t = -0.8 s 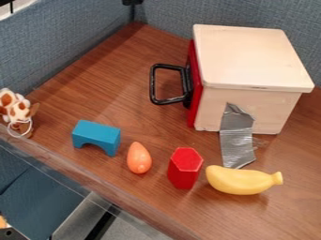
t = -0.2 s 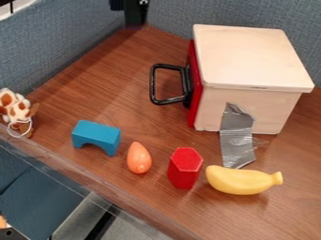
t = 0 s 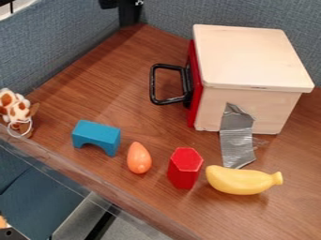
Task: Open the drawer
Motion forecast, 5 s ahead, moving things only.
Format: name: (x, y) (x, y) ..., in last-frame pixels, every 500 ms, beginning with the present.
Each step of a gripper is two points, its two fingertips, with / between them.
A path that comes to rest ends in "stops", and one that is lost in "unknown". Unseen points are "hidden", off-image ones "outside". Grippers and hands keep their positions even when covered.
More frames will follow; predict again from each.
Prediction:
red-fronted wooden drawer with black handle: (232, 83) (232, 83) (232, 83) (232, 83) (232, 83) (232, 83) (232, 83) (232, 83) (231, 83) (228, 82) (222, 82)
black robot gripper: (107, 8)/(128, 26) (111, 26)/(137, 42) (115, 44)/(146, 59) (125, 59)/(158, 72) (127, 67)/(160, 78) (123, 70)/(157, 80) (123, 79)/(157, 88) (123, 87)/(157, 95) (136, 93)/(155, 97) (141, 94)/(152, 97) (136, 94)/(147, 97)

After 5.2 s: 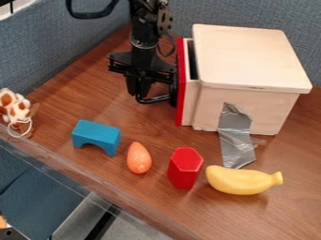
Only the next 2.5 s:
red-fronted wooden drawer with black handle: (218, 82) (209, 82) (196, 82) (187, 81) (183, 81) (182, 81)
black robot gripper: (132, 95)/(143, 98) (123, 92)/(133, 94) (110, 89)/(120, 91) (101, 87)/(112, 89) (92, 88)/(110, 91) (86, 88)/(116, 93)

